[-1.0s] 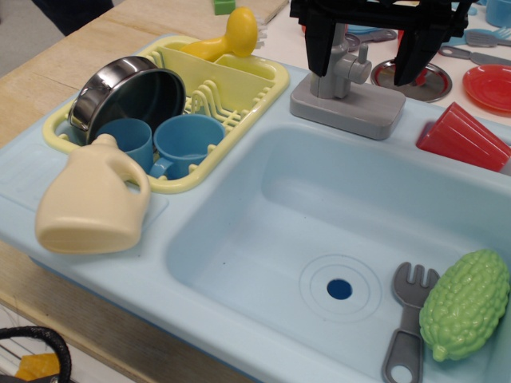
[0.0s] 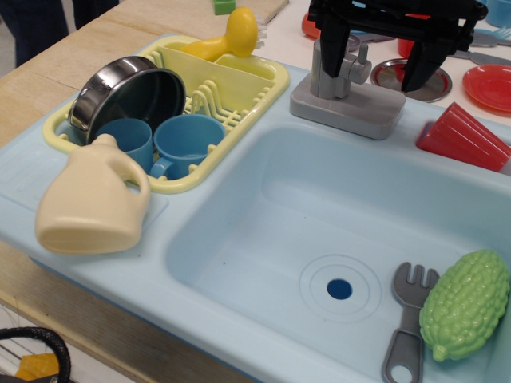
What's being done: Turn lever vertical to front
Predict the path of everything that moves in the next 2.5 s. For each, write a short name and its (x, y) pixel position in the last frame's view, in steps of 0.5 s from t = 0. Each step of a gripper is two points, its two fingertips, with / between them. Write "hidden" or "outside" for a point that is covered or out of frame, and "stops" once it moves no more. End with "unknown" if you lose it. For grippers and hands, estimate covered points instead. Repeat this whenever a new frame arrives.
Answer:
black robot gripper: (332, 76)/(407, 90) (347, 66)/(415, 81) (354, 63)/(382, 69) (354, 69)/(368, 71) (344, 93)/(355, 95) (325, 147)/(335, 148)

